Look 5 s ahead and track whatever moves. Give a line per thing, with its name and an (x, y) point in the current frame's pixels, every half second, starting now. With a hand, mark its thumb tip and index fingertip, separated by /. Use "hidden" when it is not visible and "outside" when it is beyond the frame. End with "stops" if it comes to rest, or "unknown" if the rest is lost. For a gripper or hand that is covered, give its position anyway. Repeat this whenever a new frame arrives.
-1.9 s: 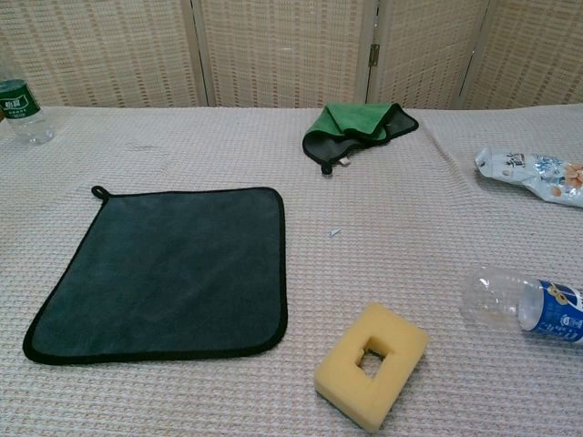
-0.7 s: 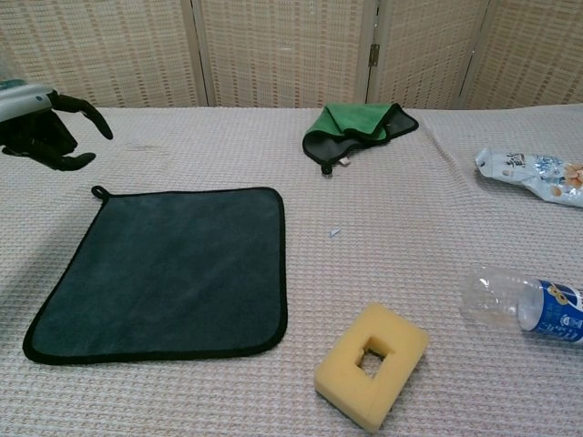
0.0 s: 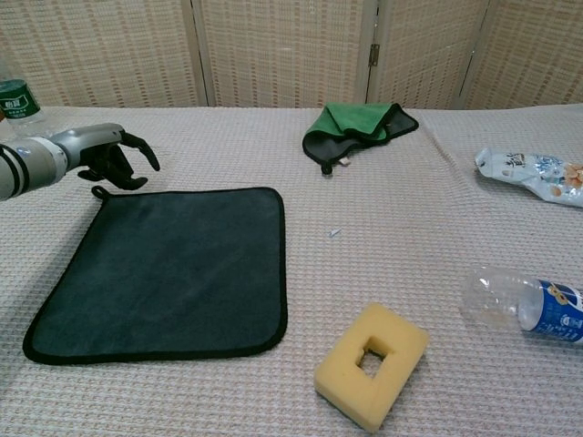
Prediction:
dark gray and yellow towel: (169, 275) (169, 275) (169, 275) (169, 273) (171, 274) (171, 283) (169, 291) (166, 297) stops
left robot hand: (147, 179)/(158, 169) (167, 198)/(173, 188) (171, 202)/(176, 193) (169, 196)/(169, 188) (184, 202)/(186, 193) (168, 233)/(172, 224) (155, 264)/(159, 254) (141, 286)/(144, 275) (143, 300)/(146, 288) (140, 310)/(157, 287) (130, 277)/(162, 233)

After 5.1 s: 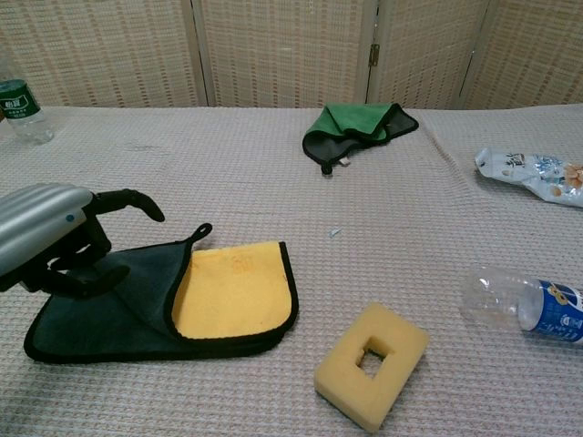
left robot hand: (128, 269)/(163, 219) (144, 239)/(168, 212) (159, 231)/(176, 217) (165, 242)/(179, 232) (164, 250)/(175, 241) (161, 246)/(167, 239) (143, 236)/(146, 229) (98, 243)/(104, 235) (66, 270)/(70, 261) (38, 282)/(43, 272) (38, 294)/(49, 288)

